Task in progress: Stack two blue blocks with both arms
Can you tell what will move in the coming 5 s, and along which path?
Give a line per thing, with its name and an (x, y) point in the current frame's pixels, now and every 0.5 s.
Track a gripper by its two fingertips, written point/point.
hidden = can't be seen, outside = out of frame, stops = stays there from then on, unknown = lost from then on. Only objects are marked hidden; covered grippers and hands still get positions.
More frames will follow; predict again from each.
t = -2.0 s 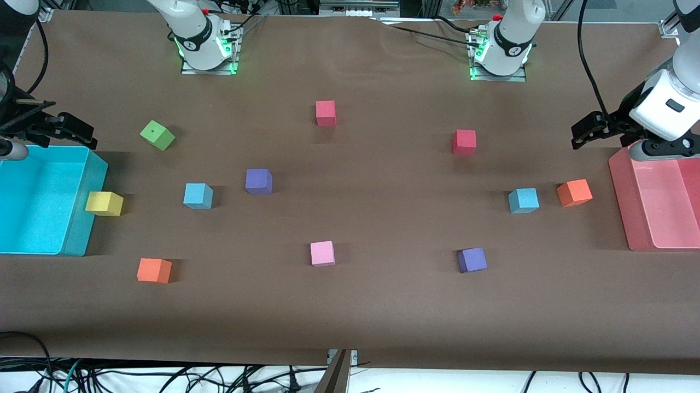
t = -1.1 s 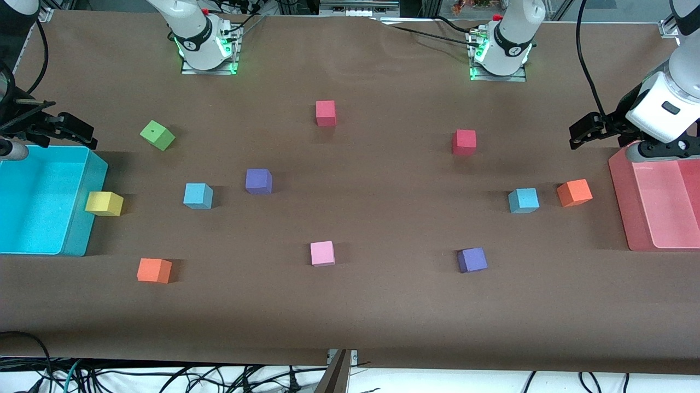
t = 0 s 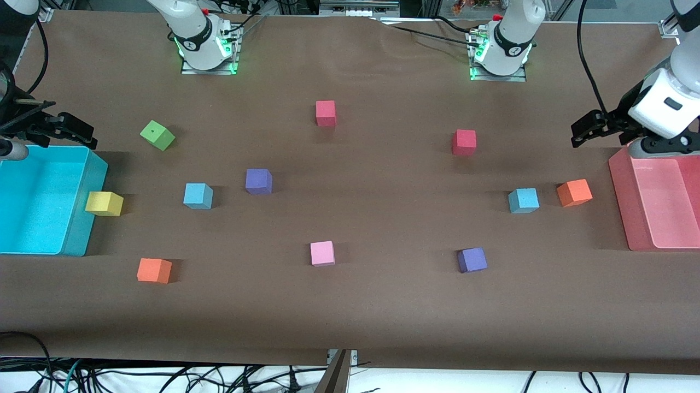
robot's right gripper: (50, 144)/(94, 146) (50, 144)/(94, 146) (50, 144)/(94, 146) (51, 144)/(94, 146) (59, 148)/(101, 150) (99, 165)/(136, 165) (147, 182)/(181, 184) (169, 190)/(200, 191) (176, 192)/(205, 194) (180, 193)/(208, 194) (187, 194)/(204, 195)

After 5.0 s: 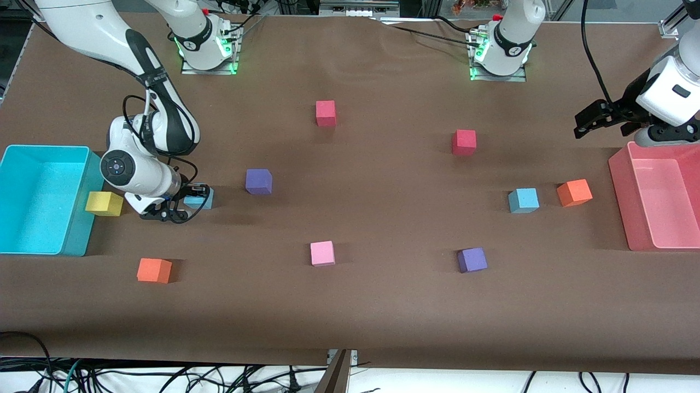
light blue block: (198, 196) (205, 197) (235, 192) (308, 181) (352, 179) hidden hidden hidden hidden (366, 171) (366, 171)
robot's left gripper: (578, 134)/(620, 131) (579, 135)/(622, 132) (579, 137)/(622, 134) (579, 145)/(621, 141) (576, 151)/(617, 147) (571, 155)/(611, 151) (565, 163)/(604, 159) (566, 163)/(605, 159) (556, 173)/(593, 170) (539, 189)/(573, 186) (519, 201)/(549, 198)
robot's right gripper: (187, 194)/(204, 195) (186, 196)/(202, 196) (221, 187)/(237, 185) (298, 173)/(313, 172) (338, 171)/(352, 170) (356, 167)/(370, 166) (356, 168)/(373, 167) (352, 170)/(380, 168) (353, 173)/(382, 170) (337, 182)/(365, 170) (333, 194)/(355, 174)

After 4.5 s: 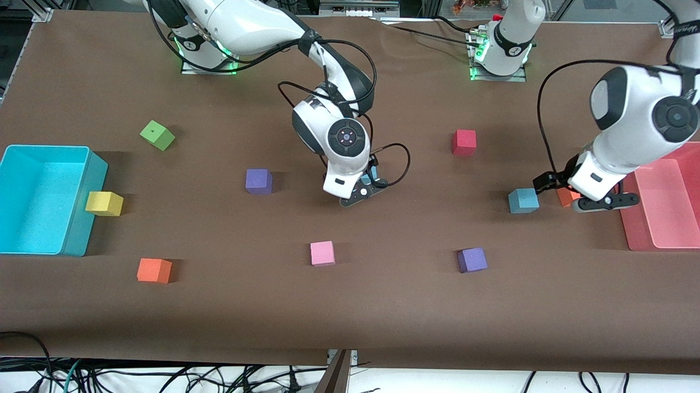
light blue block: (524, 200) (524, 200) (524, 200) (524, 200) (522, 200) (520, 201) (492, 196) (442, 184) (392, 172) hidden hidden
robot's left gripper: (537, 191)/(571, 187) (518, 201)/(548, 198) (510, 202)/(539, 201) (508, 201)/(537, 201) (509, 201)/(533, 201) (514, 202)/(530, 202) (478, 193)/(496, 192) (409, 176)/(427, 175) (367, 163)/(383, 161) (360, 163)/(376, 160) (359, 165)/(375, 162)
robot's right gripper: (337, 183)/(364, 170) (332, 193)/(353, 172) (332, 184)/(345, 158) (341, 181)/(348, 154) (342, 184)/(349, 157) stops

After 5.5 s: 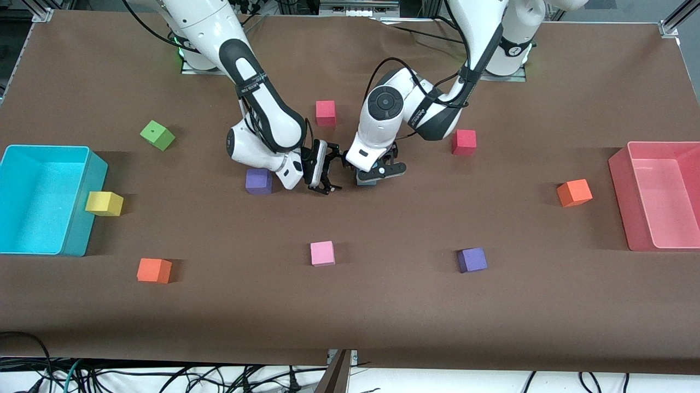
robot's left gripper: (353, 166)/(381, 161) (369, 180)/(399, 171) (443, 161)/(477, 153) (533, 145)/(571, 142) (564, 137)/(603, 136) (565, 135)/(606, 134) (576, 131)/(619, 129) (583, 132)/(627, 129) (582, 130)/(625, 128) (588, 129)/(631, 127) (592, 126)/(636, 124)
robot's right gripper: (341, 187)/(346, 159) (341, 187)/(346, 159) (340, 187)/(346, 160) (341, 187)/(346, 159) (340, 187)/(346, 160) (332, 195)/(340, 167) (309, 202)/(322, 175) (270, 194)/(289, 168) (175, 174)/(205, 157) (104, 133)/(141, 136) (55, 115)/(94, 120)

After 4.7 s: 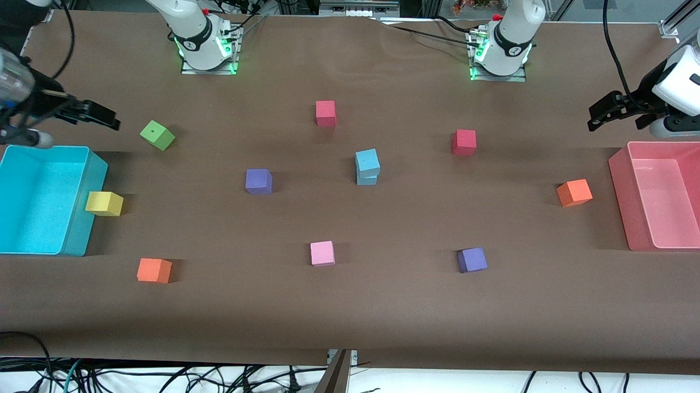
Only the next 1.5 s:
robot's right gripper: (77, 120)/(115, 126) (51, 120)/(91, 125) (48, 135)/(89, 140) (49, 138)/(91, 141)

